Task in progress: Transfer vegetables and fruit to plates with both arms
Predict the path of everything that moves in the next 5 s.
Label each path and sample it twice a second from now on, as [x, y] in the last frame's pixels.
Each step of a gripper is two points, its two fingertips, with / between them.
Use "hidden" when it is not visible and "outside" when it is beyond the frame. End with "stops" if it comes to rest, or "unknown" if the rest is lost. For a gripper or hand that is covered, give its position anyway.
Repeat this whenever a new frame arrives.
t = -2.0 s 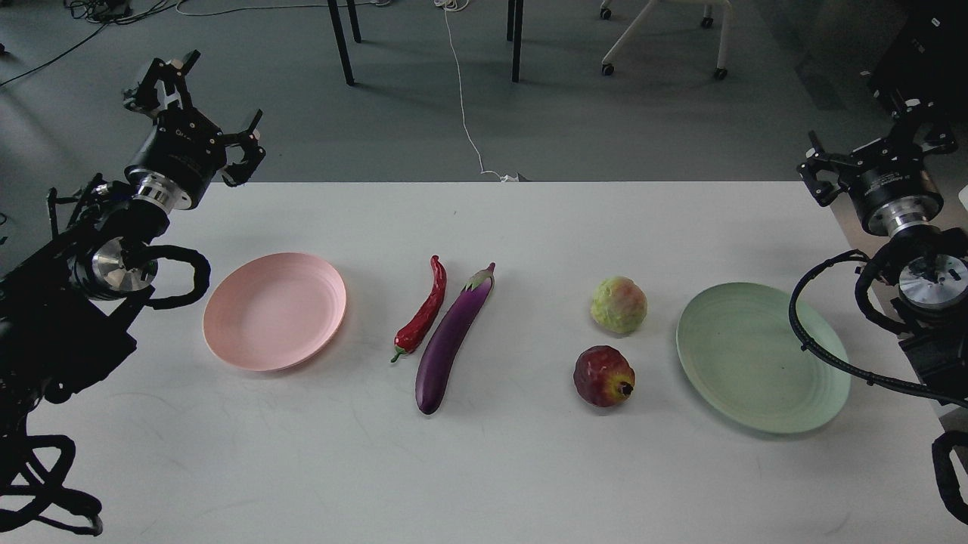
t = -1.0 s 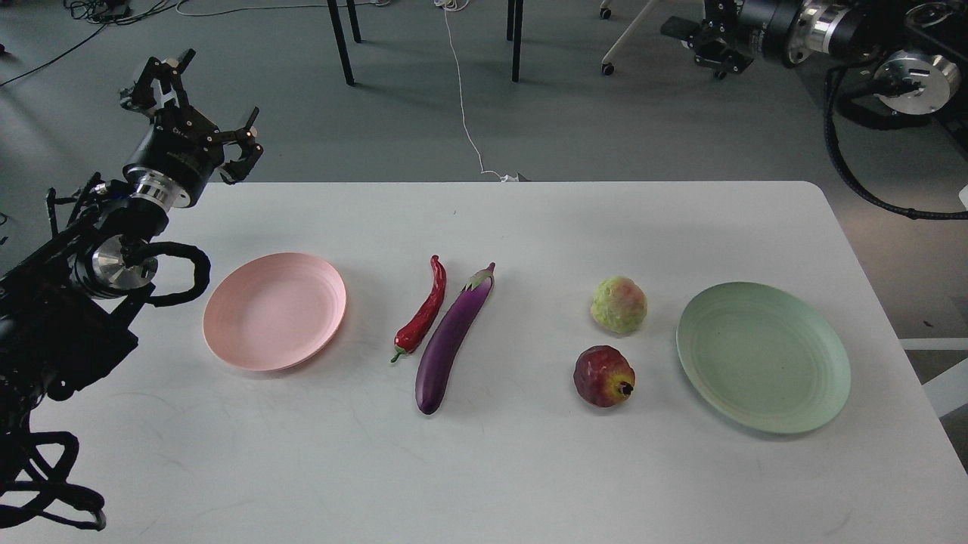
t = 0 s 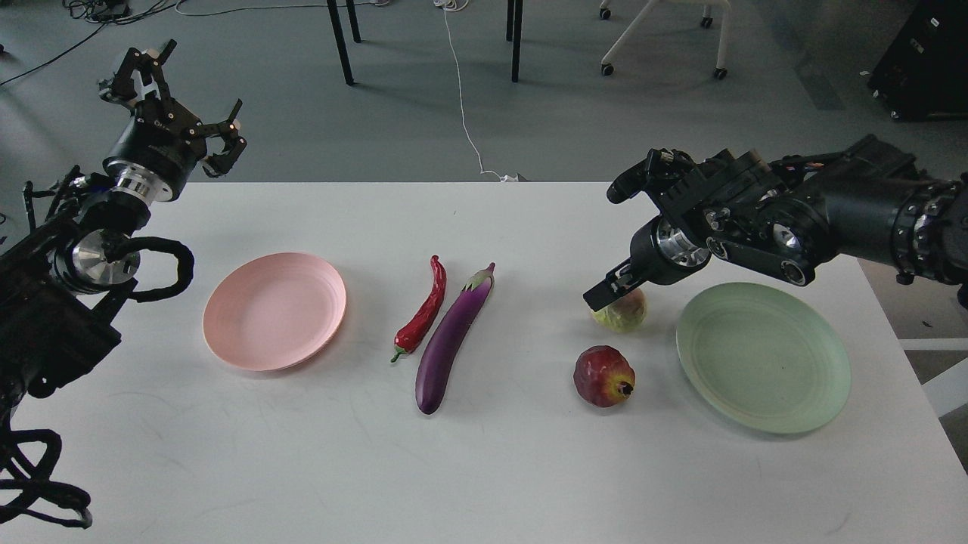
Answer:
green-pink peach: [619, 305] [613, 307] [689, 320] [765, 334] [806, 342] stops
dark red pomegranate: [603, 376] [603, 376] [603, 376] [603, 376] [603, 376] [603, 376] [603, 374] [602, 335] [655, 326] [712, 350] [767, 371]
robot's left gripper: [175, 47]/[238, 100] [174, 51]/[238, 103] [168, 48]/[232, 100] [168, 47]/[232, 100] [154, 41]/[219, 95] [140, 38]/[206, 93] [145, 33]/[210, 89] [145, 27]/[211, 83] [138, 23]/[205, 80] outside/[172, 56] [207, 18]/[247, 86]
robot's right gripper: [591, 305]/[631, 277] [599, 307]/[619, 293] [730, 282]/[754, 264] [776, 352]/[823, 322] [724, 285]/[771, 252] [603, 346]/[638, 310] [600, 396]/[624, 367] [603, 355]/[622, 336] [712, 342]/[736, 319] [733, 357]/[779, 324] [733, 140]/[781, 160]

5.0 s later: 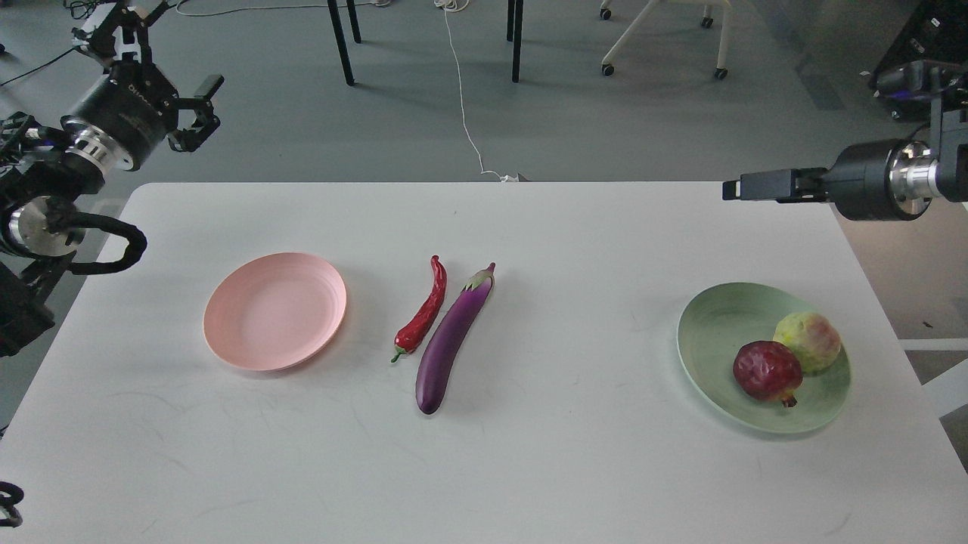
dark red pomegranate: [767, 372] [759, 358] [759, 355] stops
purple eggplant: [449, 338] [449, 338] [449, 338] [449, 338] [449, 338] [416, 316] [280, 298] [254, 303] stops
robot's left gripper: [199, 16]/[241, 85] [411, 140]/[385, 167] [486, 301]/[457, 275] [474, 336]/[452, 312] [458, 338]/[451, 331] [437, 287]/[432, 283] [286, 297]/[261, 288] [290, 286]/[259, 273] [439, 285]/[415, 261] [441, 316]/[418, 294] [430, 321]/[424, 316]
robot's right gripper: [730, 153]/[779, 169] [784, 17]/[774, 87] [903, 66]/[834, 122] [895, 135]/[826, 181] [893, 137]/[825, 182] [905, 135]/[835, 180] [890, 143]/[823, 188] [887, 148]/[821, 192] [882, 145]/[815, 190] stops

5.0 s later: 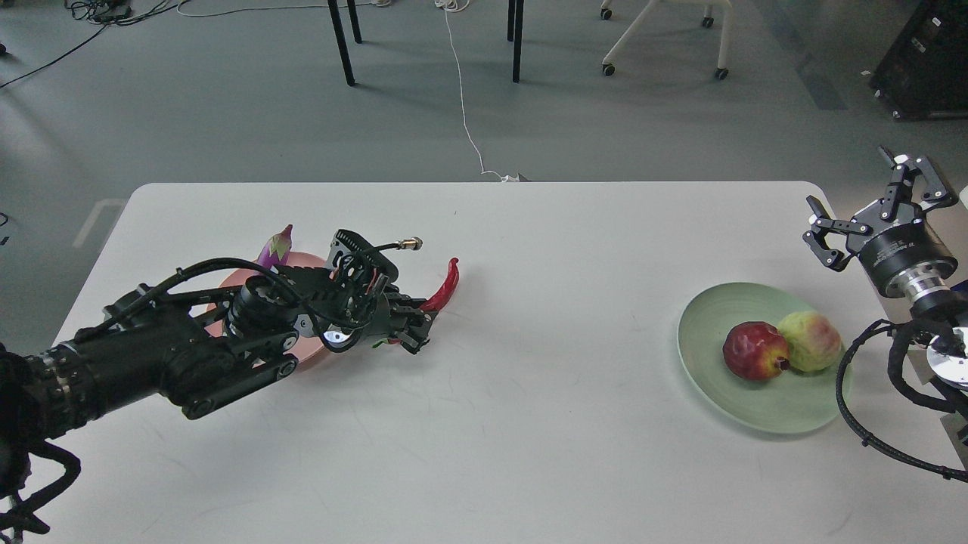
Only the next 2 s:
red chili pepper: [425, 308] [357, 295] [305, 316] stops
robot's left gripper: [429, 319]/[423, 313] [320, 303]/[306, 292] [321, 309]/[276, 279] [384, 138]/[352, 167] [297, 48]/[331, 110]
robot's right gripper: [879, 150]/[813, 195] [881, 148]/[815, 194] [882, 145]/[816, 190] [951, 91]/[869, 137] [870, 21]/[791, 72]

